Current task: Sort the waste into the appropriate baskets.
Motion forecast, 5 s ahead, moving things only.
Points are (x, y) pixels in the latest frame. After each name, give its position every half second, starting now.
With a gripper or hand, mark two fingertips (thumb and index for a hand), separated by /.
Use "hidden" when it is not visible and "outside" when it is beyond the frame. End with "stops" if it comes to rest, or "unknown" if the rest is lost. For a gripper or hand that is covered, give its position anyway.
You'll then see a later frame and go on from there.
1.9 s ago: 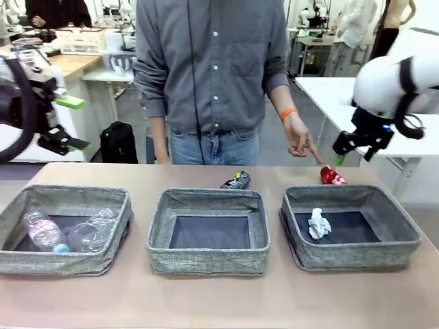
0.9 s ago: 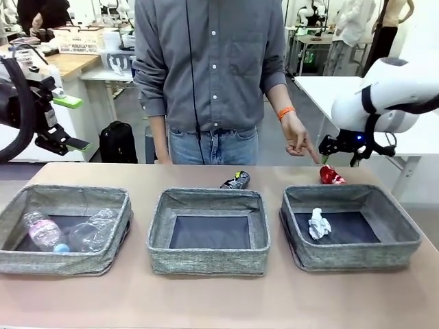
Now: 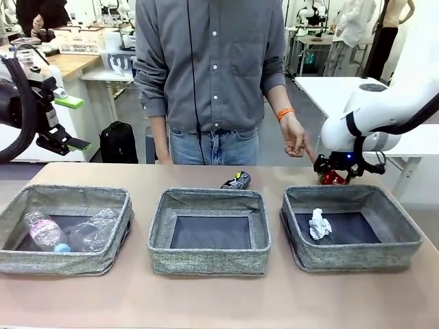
crushed red can: (333, 178) (335, 179) (335, 178) (342, 172) (352, 160) (368, 141) (355, 116) (333, 98) (312, 82) (290, 66) (269, 50)
hand with orange watch on the right: (296, 152)/(316, 164) (296, 152)/(317, 164) (296, 151)/(316, 164) (295, 151)/(315, 164) (282, 158)/(299, 171) (253, 174)/(260, 187) (242, 177)/(246, 189) (242, 177)/(246, 190) (244, 177)/(248, 190) (246, 178)/(250, 190) (248, 178)/(252, 191)
robot's right gripper: (346, 183)/(320, 179) (341, 185)/(324, 182) (338, 183)/(325, 182) (338, 181)/(327, 180) (354, 143)/(342, 143) (366, 140)/(352, 141) (356, 125)/(341, 126) (347, 114)/(332, 114) (347, 114)/(332, 114) (321, 100)/(306, 99) (223, 68)/(206, 65)

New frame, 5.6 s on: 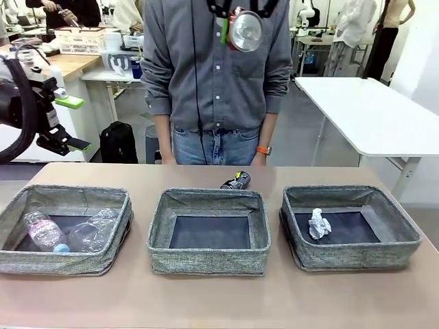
crushed red can: (243, 30) (231, 37) (230, 37) (232, 38) (232, 38) (232, 38) (224, 52) (191, 121) (233, 225) (232, 217) (225, 206)
hand with orange watch on the right: (250, 178)/(254, 191) (251, 178)/(255, 191) (249, 178)/(253, 191) (248, 173)/(253, 185) (241, 150)/(247, 159) (224, 135)/(233, 151) (218, 144)/(230, 167) (217, 144)/(228, 167) stops
robot's right gripper: (246, 45)/(226, 43) (234, 51)/(215, 49) (234, 51)/(215, 49) (234, 51)/(215, 49) (234, 51)/(215, 49) (234, 51)/(215, 49) (232, 58)/(213, 56) (192, 126)/(175, 122) (224, 227)/(209, 224) (226, 218)/(212, 215) (221, 205)/(206, 200)

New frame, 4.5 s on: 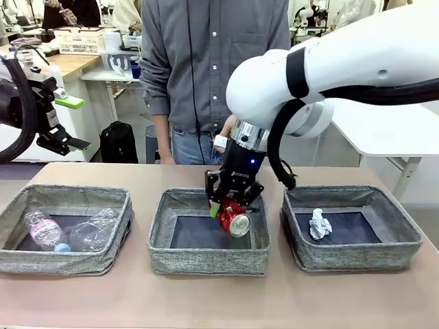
crushed red can: (232, 217) (225, 206) (221, 210) (220, 217) stops
hand with orange watch on the right: (215, 145)/(228, 168) (215, 146)/(227, 168) (214, 147)/(227, 169) (214, 146)/(227, 168) (223, 150)/(232, 165) (237, 164)/(242, 173) (240, 176)/(244, 189) (240, 177)/(243, 190) (244, 178)/(248, 191) (251, 176)/(255, 189) (248, 164)/(252, 177)
robot's right gripper: (226, 218)/(212, 215) (221, 205)/(206, 200) (226, 204)/(200, 195) (231, 203)/(197, 192) (210, 171)/(178, 146) (225, 110)/(227, 55) (271, 151)/(278, 101) (293, 144)/(288, 95) (290, 152)/(288, 104) stops

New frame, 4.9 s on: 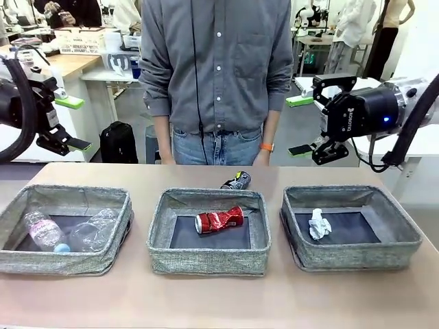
hand with orange watch on the right: (251, 172)/(255, 184) (235, 130)/(239, 147) (231, 136)/(239, 158) (228, 139)/(239, 164) stops
robot's right gripper: (290, 152)/(288, 103) (290, 152)/(288, 103) (290, 152)/(288, 103) (286, 159)/(275, 118) (272, 161)/(239, 146) (274, 160)/(241, 146) (276, 160)/(242, 147) (282, 168)/(249, 160) (262, 176)/(234, 171) (255, 178)/(227, 174) (254, 185)/(227, 182)

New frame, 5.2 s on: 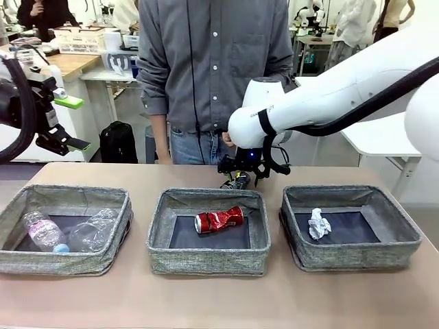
crushed black can: (236, 183) (236, 183) (237, 183) (237, 183) (237, 183) (239, 183) (242, 176) (266, 153) (263, 157) (238, 119) (218, 69)
hand with orange watch on the right: (226, 140)/(238, 164) (226, 140)/(237, 164) (225, 140)/(237, 164) (224, 140)/(236, 164) (224, 140)/(236, 164) (224, 140)/(235, 164) (224, 139)/(235, 163) (241, 165)/(248, 179) (236, 175)/(240, 188) stops
robot's right gripper: (255, 186)/(229, 183) (252, 187)/(226, 184) (248, 185)/(223, 179) (249, 190)/(223, 184) (239, 189)/(232, 188) (244, 189)/(231, 186) (246, 181)/(233, 178) (276, 144)/(261, 145) (264, 162)/(247, 161) (244, 137)/(225, 137) (230, 58)/(207, 57)

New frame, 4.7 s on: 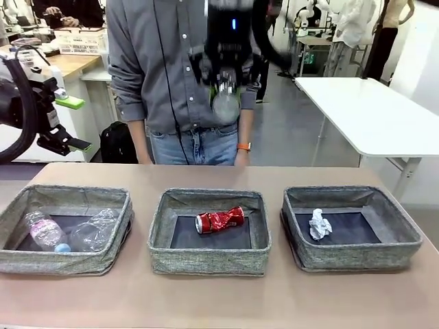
crushed black can: (226, 98) (213, 50) (213, 50) (212, 50) (212, 50) (212, 50) (212, 50) (209, 67) (197, 143) (203, 202) (202, 198)
hand with orange watch on the right: (235, 176)/(239, 189) (239, 178)/(242, 191) (250, 178)/(254, 191) (246, 166)/(249, 177) (242, 153)/(245, 162) (228, 148)/(234, 163) (209, 152)/(222, 177) stops
robot's right gripper: (234, 94)/(212, 93) (226, 55)/(204, 54) (225, 56)/(203, 55) (225, 56)/(203, 55) (225, 56)/(203, 55) (225, 56)/(203, 55) (225, 56)/(203, 55) (220, 66)/(199, 65) (199, 150)/(180, 149) (205, 204)/(187, 203) (205, 195)/(185, 194)

